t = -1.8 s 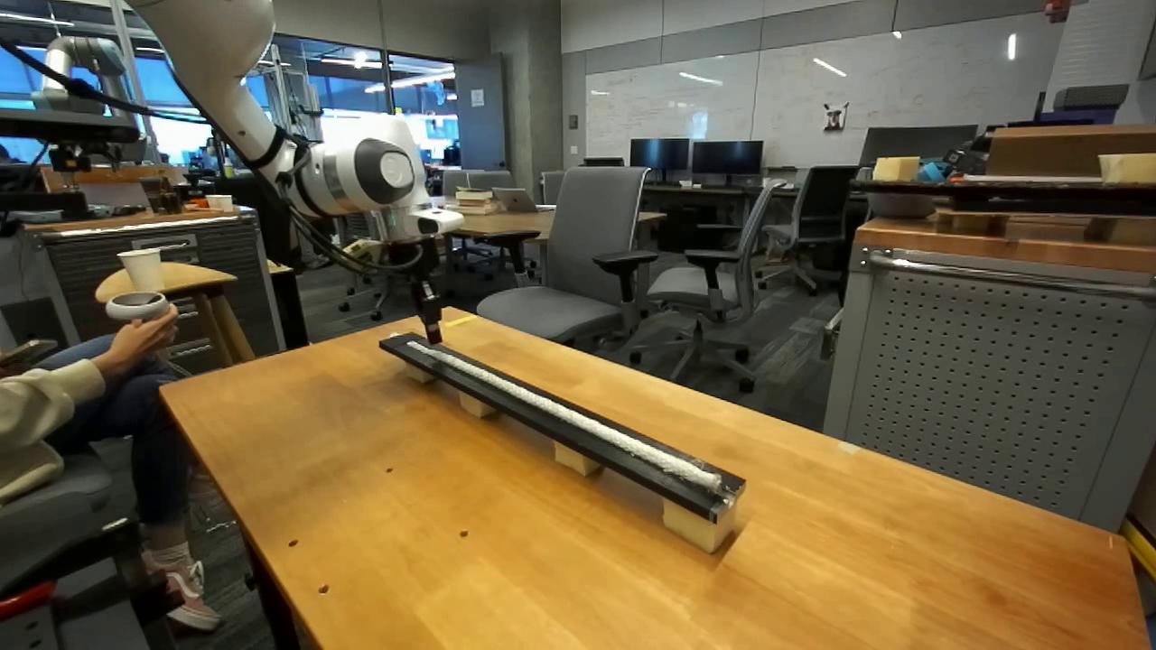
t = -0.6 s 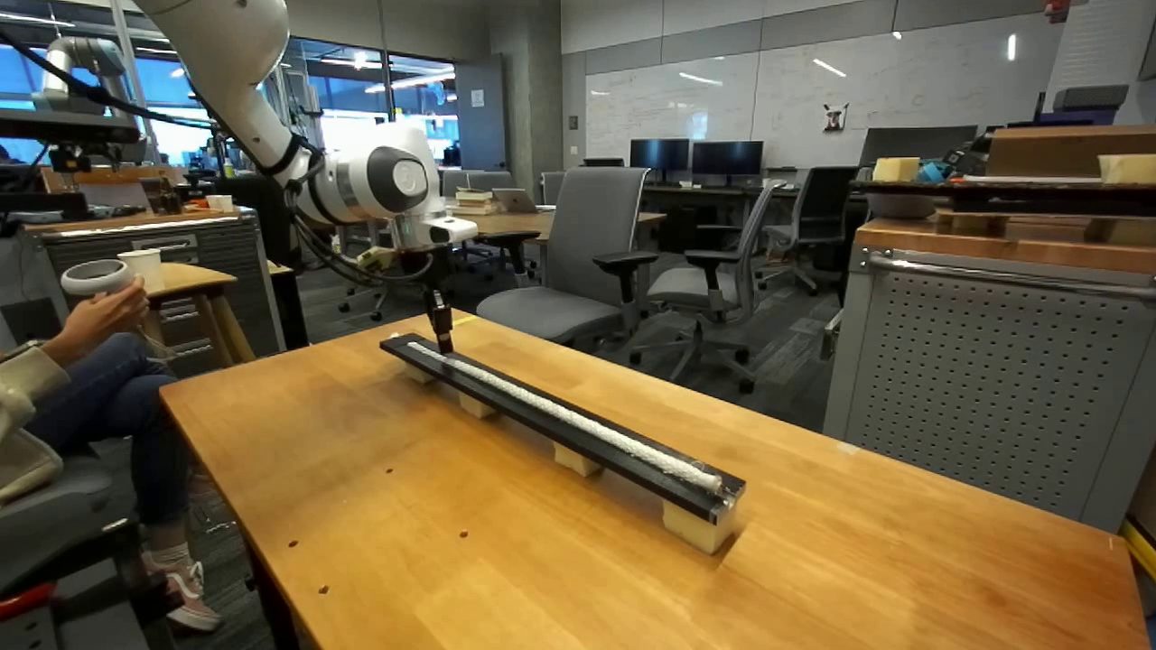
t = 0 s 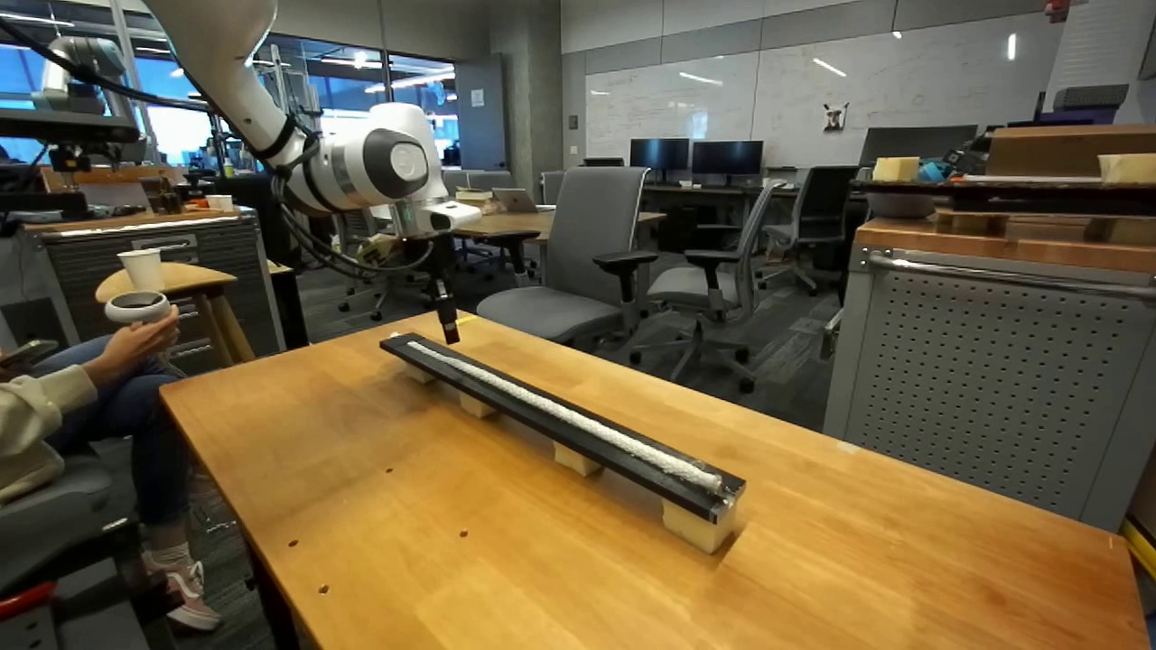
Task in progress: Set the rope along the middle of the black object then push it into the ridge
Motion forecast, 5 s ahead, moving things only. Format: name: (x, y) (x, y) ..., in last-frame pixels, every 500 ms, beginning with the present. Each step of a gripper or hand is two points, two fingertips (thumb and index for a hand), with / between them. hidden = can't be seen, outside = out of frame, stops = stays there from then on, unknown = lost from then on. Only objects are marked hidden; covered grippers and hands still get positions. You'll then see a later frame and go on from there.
white VR controller: (139, 318) (156, 345) (119, 314) (104, 297) (138, 328) (157, 352) (130, 320) (106, 309) (136, 337) (166, 366) (136, 352)
person's hand: (141, 321)/(179, 312) (155, 352)/(191, 342) (121, 320)/(159, 305) (108, 302)/(147, 288) (141, 332)/(177, 320) (158, 358)/(194, 349) (134, 322)/(169, 309) (110, 315)/(148, 300) (139, 344)/(174, 327) (168, 372)/(201, 358) (141, 355)/(175, 341)
gripper: (455, 342)/(455, 341) (465, 368)/(465, 367) (464, 366)/(464, 365) (463, 352)/(463, 351) (467, 352)/(467, 351) (473, 379)/(473, 378) (475, 374)/(475, 374) (494, 353)/(493, 353) (485, 358)/(485, 358) (493, 387)/(493, 387) (499, 384)/(499, 384)

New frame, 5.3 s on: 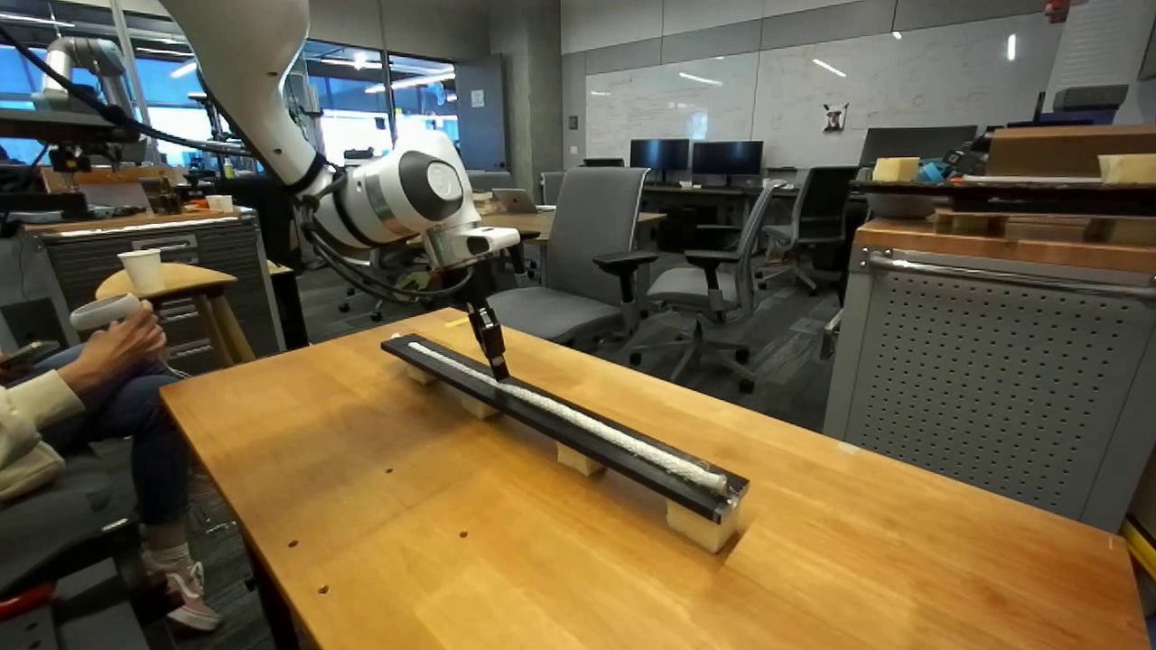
white VR controller: (107, 321) (124, 342) (163, 385) (150, 368) (138, 352) (131, 341) (132, 341) (134, 341) (137, 345) (152, 370) (152, 379)
person's hand: (114, 323)/(146, 303) (130, 346)/(162, 331) (155, 395)/(184, 390) (149, 376)/(179, 366) (143, 356)/(175, 343) (139, 343)/(172, 327) (140, 343)/(173, 327) (141, 343)/(173, 327) (145, 347)/(177, 331) (151, 378)/(182, 369) (150, 388)/(182, 380)
gripper: (504, 378)/(503, 377) (514, 372)/(514, 372) (519, 393)/(519, 393) (522, 392)/(521, 392) (516, 390)/(516, 389) (520, 380)/(520, 380) (534, 405)/(534, 404) (543, 397)/(543, 397) (533, 381)/(534, 380) (538, 382)/(538, 382) (547, 401)/(547, 401)

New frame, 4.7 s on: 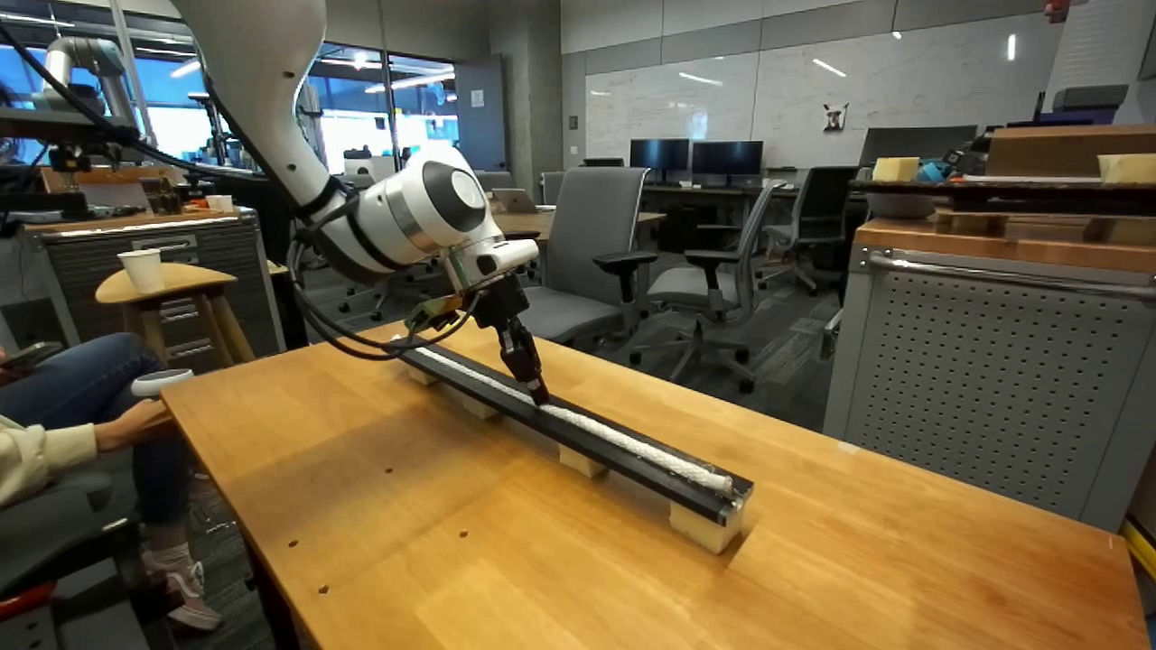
white VR controller: (163, 388) (142, 371) (116, 307) (47, 256) (43, 247) (73, 257) (86, 239) (106, 250) (117, 280) (96, 281) (77, 272)
person's hand: (155, 401)/(184, 397) (145, 377)/(181, 365) (112, 316)/(155, 309) (45, 261)/(87, 252) (49, 251)/(89, 240) (70, 264)/(111, 253) (84, 245)/(125, 238) (101, 255)/(142, 250) (111, 286)/(150, 281) (90, 288)/(132, 282) (74, 279)/(118, 270)
gripper: (544, 401)/(544, 400) (546, 401)/(547, 400) (541, 400)/(542, 400) (541, 400)/(542, 400) (549, 396)/(549, 396) (564, 402)/(564, 402) (566, 403)/(566, 403) (569, 379)/(569, 379) (576, 398)/(576, 398) (584, 413)/(584, 413) (590, 417)/(590, 417)

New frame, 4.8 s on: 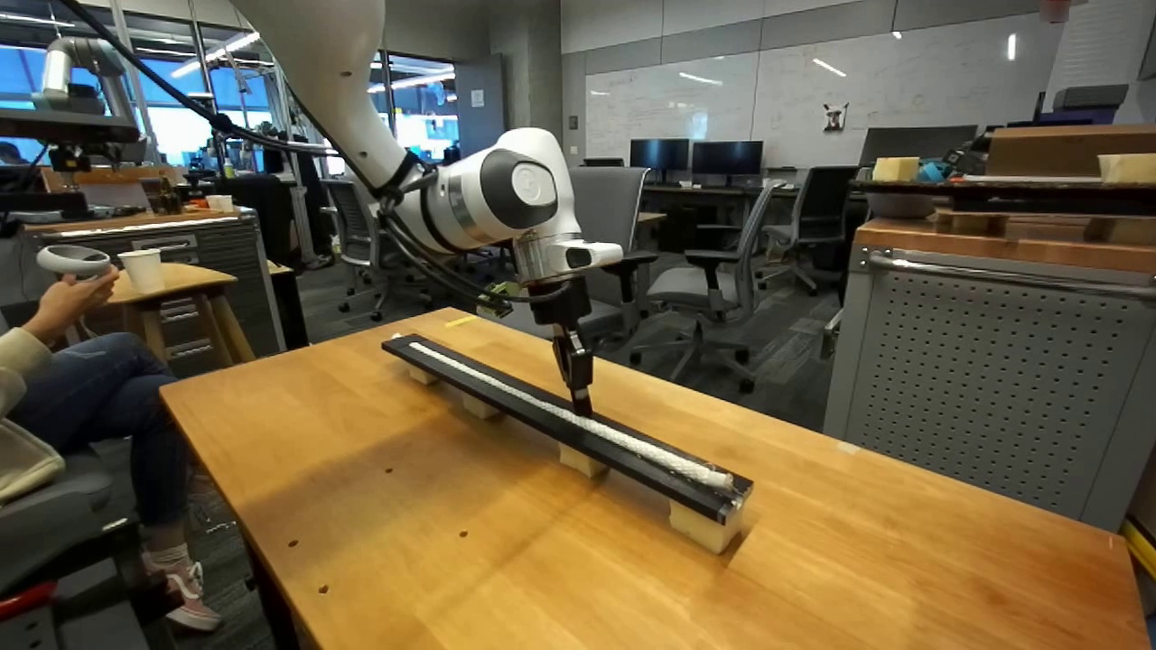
white VR controller: (74, 271) (82, 273) (90, 274) (91, 290) (54, 269) (54, 274) (74, 289) (67, 290) (58, 284) (43, 268) (50, 265)
person's hand: (70, 278)/(116, 269) (79, 281)/(122, 272) (87, 283)/(128, 274) (87, 299)/(129, 290) (52, 278)/(98, 264) (52, 284)/(98, 270) (73, 299)/(116, 288) (67, 298)/(110, 286) (59, 292)/(102, 278) (44, 276)/(89, 261) (50, 272)/(94, 259)
gripper: (586, 415)/(585, 415) (593, 414)/(593, 414) (579, 396)/(579, 396) (572, 412)/(572, 411) (573, 412)/(573, 412) (585, 419)/(585, 419) (581, 423)/(581, 423) (588, 424)/(588, 424) (595, 424)/(595, 424) (618, 423)/(618, 423) (607, 423)/(607, 423)

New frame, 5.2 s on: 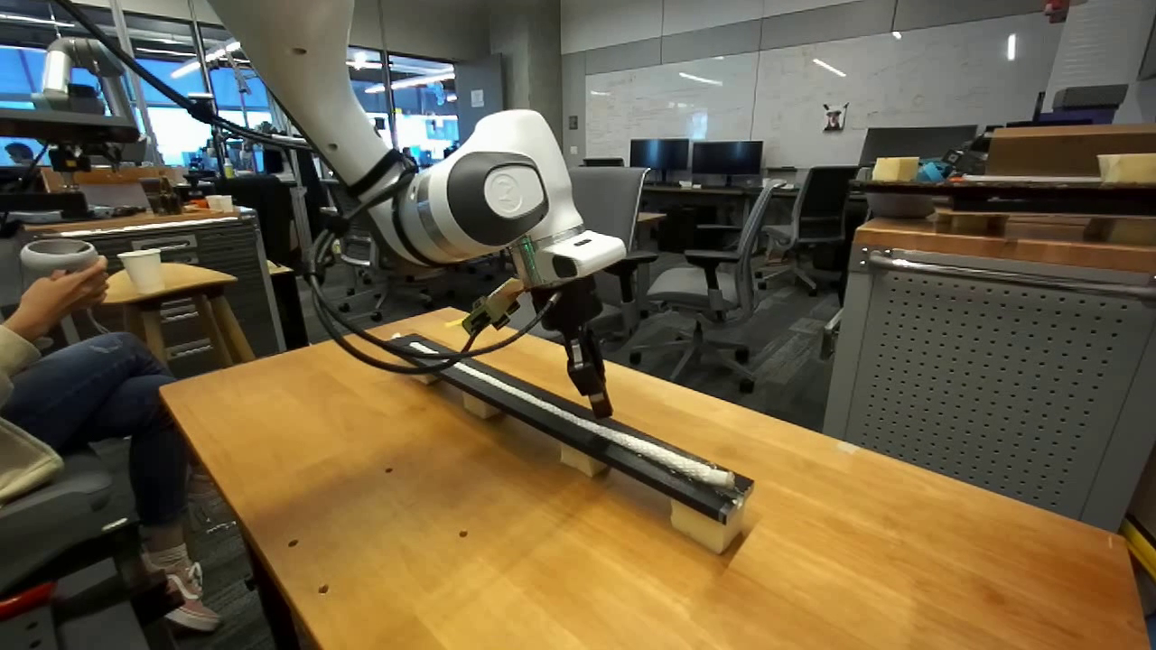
white VR controller: (60, 267) (78, 291) (73, 285) (66, 278) (68, 281) (81, 299) (81, 308) (62, 291) (86, 312) stops
person's hand: (60, 274)/(103, 262) (78, 298)/(122, 287) (74, 292)/(116, 280) (68, 284)/(110, 270) (69, 287)/(111, 274) (80, 306)/(123, 296) (80, 314)/(122, 303) (64, 296)/(106, 283) (88, 318)/(127, 307) stops
gripper: (605, 416)/(605, 416) (601, 427)/(601, 426) (606, 431)/(606, 431) (611, 434)/(611, 433) (619, 428)/(619, 427) (619, 430)/(619, 429) (620, 437)/(620, 437) (632, 440)/(632, 440) (638, 442)/(638, 442) stops

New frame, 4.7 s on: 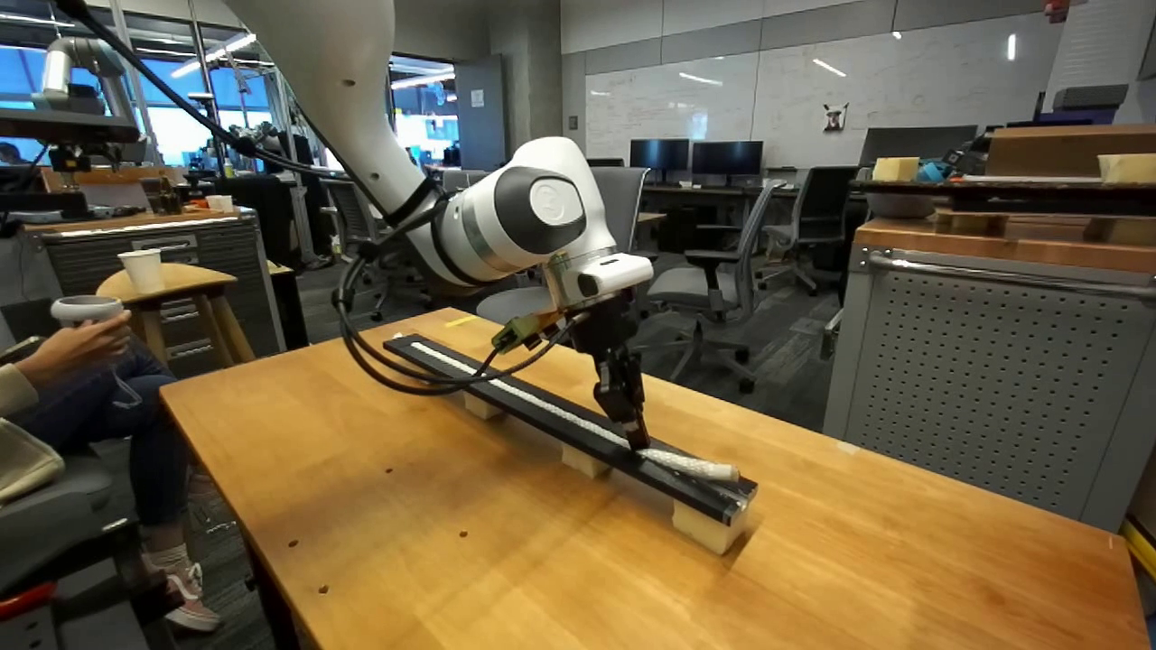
white VR controller: (87, 320) (81, 311) (77, 304) (87, 312) (102, 333) (102, 332) (98, 322) (106, 321) (119, 331) (116, 340) (110, 344)
person's hand: (89, 323)/(128, 314) (84, 315)/(122, 305) (81, 309)/(118, 298) (92, 317)/(128, 307) (105, 337)/(143, 328) (105, 336)/(143, 326) (103, 324)/(140, 313) (113, 321)/(148, 312) (125, 332)/(159, 323) (121, 344)/(156, 336) (113, 351)/(150, 343)
gripper: (642, 448)/(642, 447) (645, 447)/(645, 447) (661, 453)/(661, 453) (671, 460)/(671, 459) (671, 466)/(671, 466) (672, 470)/(672, 470) (674, 467)/(674, 467) (692, 469)/(693, 468) (709, 473)/(710, 473) (715, 481)/(715, 480) (709, 487)/(709, 487)

